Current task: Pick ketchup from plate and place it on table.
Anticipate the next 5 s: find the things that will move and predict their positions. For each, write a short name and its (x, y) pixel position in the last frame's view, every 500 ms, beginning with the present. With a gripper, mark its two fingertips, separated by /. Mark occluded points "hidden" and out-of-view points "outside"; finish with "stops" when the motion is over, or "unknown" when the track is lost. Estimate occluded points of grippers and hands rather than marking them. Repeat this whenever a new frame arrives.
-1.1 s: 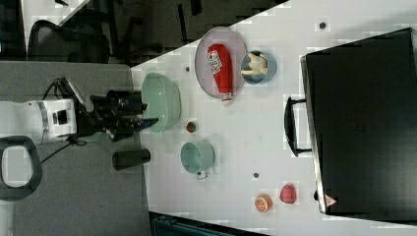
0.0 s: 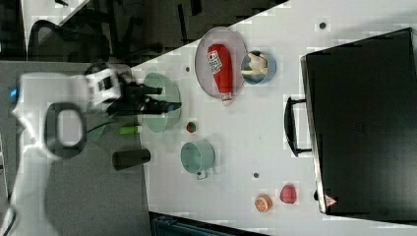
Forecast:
red ketchup bottle: (221, 72) (221, 72) (221, 72) (221, 72) (218, 70) (215, 69) (209, 69) (192, 76) (175, 82) (194, 100) (219, 119)
robot gripper: (181, 105)/(162, 91) (195, 93)/(179, 83) (209, 82)/(196, 75) (223, 70)/(213, 67) (225, 70)/(214, 67) (226, 70)/(215, 67) (224, 71)/(212, 69) (208, 79)/(195, 77) (193, 87)/(179, 86) (208, 104)/(194, 101) (228, 123)/(215, 118)

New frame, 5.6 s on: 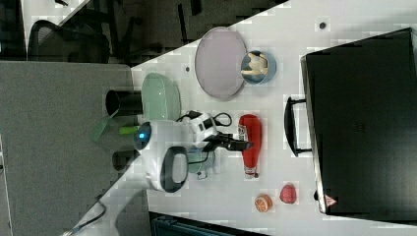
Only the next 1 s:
robot gripper: (253, 145)/(240, 138) (194, 134)/(176, 117) (157, 151)/(143, 125)

